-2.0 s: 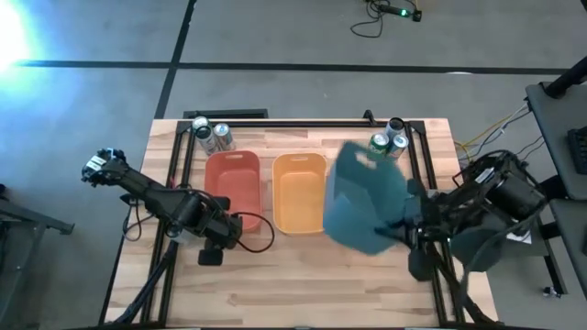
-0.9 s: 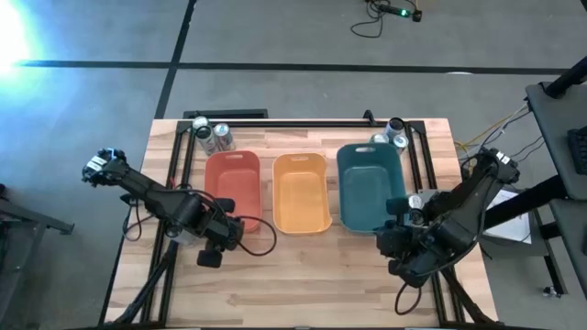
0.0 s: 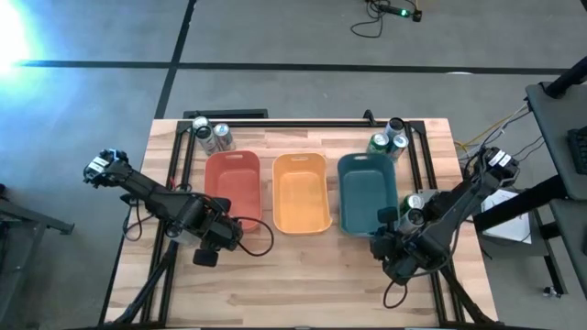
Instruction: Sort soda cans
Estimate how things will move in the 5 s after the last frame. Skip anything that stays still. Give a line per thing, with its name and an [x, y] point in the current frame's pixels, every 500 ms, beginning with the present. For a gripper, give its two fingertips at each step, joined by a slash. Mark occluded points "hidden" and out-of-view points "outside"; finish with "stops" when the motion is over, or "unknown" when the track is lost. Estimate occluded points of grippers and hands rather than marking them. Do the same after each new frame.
left gripper: [227, 239]/[232, 221] [227, 239]/[232, 221] [226, 243]/[230, 225] [257, 250]/[259, 234] [288, 258]/[288, 243] [298, 261]/[297, 247] [295, 251]/[295, 239] [290, 237]/[290, 229] [288, 236]/[288, 229] [287, 235]/[287, 228] [279, 230]/[276, 223]
right gripper: [371, 237]/[373, 232] [370, 237]/[372, 233] [370, 239]/[371, 230] [364, 241]/[365, 229] [358, 243]/[359, 228] [358, 242]/[359, 228] [356, 244]/[357, 229] [354, 246]/[356, 229] stops

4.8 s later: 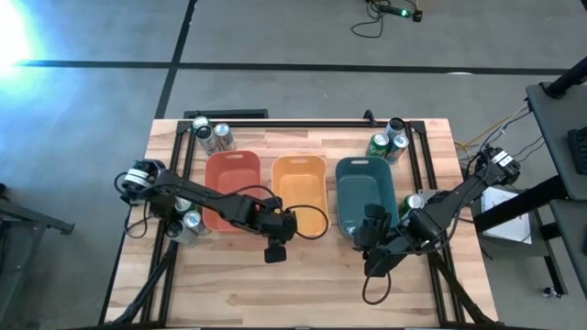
left gripper: [286, 234]/[286, 228] [268, 225]/[260, 214] [261, 230]/[254, 222] [260, 231]/[256, 225] [260, 232]/[256, 226] [259, 232]/[255, 226] [259, 232]/[255, 226] [257, 230]/[252, 217] [227, 186]/[221, 171] [212, 183]/[199, 172] [198, 191]/[180, 181]

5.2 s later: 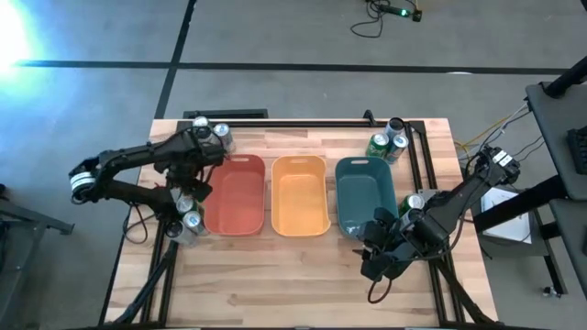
green soda can: [188, 208] [189, 210] [190, 214] [194, 218] stops
left gripper: [195, 195]/[175, 186] [194, 203]/[173, 192] [195, 211]/[173, 201] [197, 204]/[174, 197] [195, 166]/[182, 151] [199, 150]/[196, 129] [204, 149]/[205, 127] [205, 148]/[210, 127] [204, 148]/[211, 127] [202, 147]/[213, 127] [199, 144]/[214, 129]
right gripper: [353, 251]/[359, 234] [353, 251]/[359, 234] [353, 251]/[359, 234] [353, 250]/[359, 232] [346, 242]/[352, 226] [341, 236]/[347, 221] [342, 233]/[347, 217] [345, 231]/[349, 214] [348, 229]/[353, 213] stops

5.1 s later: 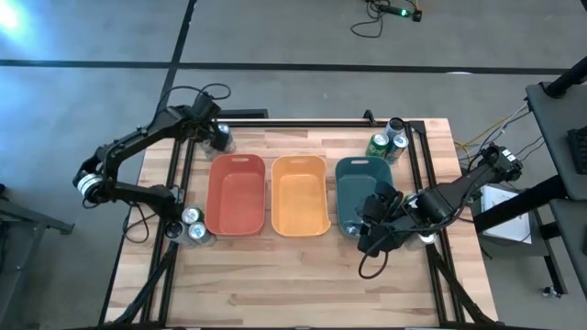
silver can with black top: [208, 145] [208, 145] [208, 145] [208, 145] [201, 135] [196, 134] [218, 165] [228, 172] [231, 173] stops
left gripper: [198, 144]/[215, 129] [197, 141]/[216, 132] [199, 142]/[213, 133] [199, 142]/[213, 133] [188, 134]/[201, 123] [181, 135]/[191, 120] [205, 164]/[217, 153] [217, 169]/[230, 160] stops
right gripper: [350, 226]/[357, 210] [349, 225]/[357, 209] [349, 225]/[357, 209] [349, 225]/[357, 209] [348, 218]/[355, 204] [344, 216]/[351, 202] [330, 215]/[337, 201] stops

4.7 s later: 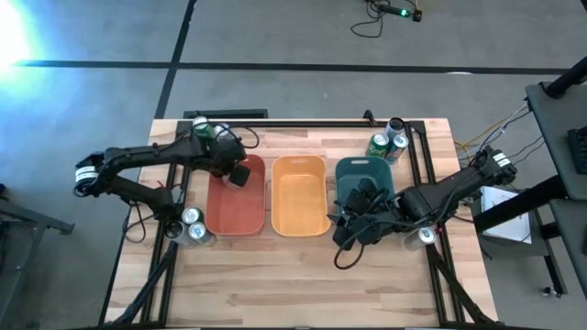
left gripper: [219, 176]/[235, 166] [216, 169]/[235, 158] [213, 162]/[235, 151] [196, 186]/[213, 171] [184, 218]/[195, 197] [175, 234]/[181, 209] [173, 240]/[180, 214] [174, 243]/[181, 218] [175, 242]/[180, 221] [175, 240]/[179, 222] [170, 241]/[177, 227]

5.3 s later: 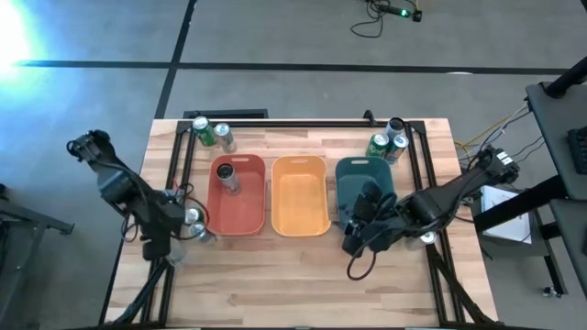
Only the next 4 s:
silver can with black top: [172, 248] [199, 229] [214, 202] [222, 200] hidden hidden hidden [229, 201] [229, 201]
left gripper: [162, 245]/[176, 234] [177, 228]/[186, 212] [195, 208]/[199, 191] [210, 205]/[216, 189] [224, 204]/[230, 188] [227, 203]/[234, 187] [226, 204]/[234, 186] [223, 203]/[233, 182] [217, 190]/[231, 169]
right gripper: [333, 222]/[340, 206] [331, 219]/[338, 204] [330, 219]/[337, 204] [329, 219]/[336, 204] [330, 221]/[336, 206] [330, 223]/[336, 208] [330, 224]/[337, 209] [331, 221]/[338, 207] [351, 213]/[358, 199]

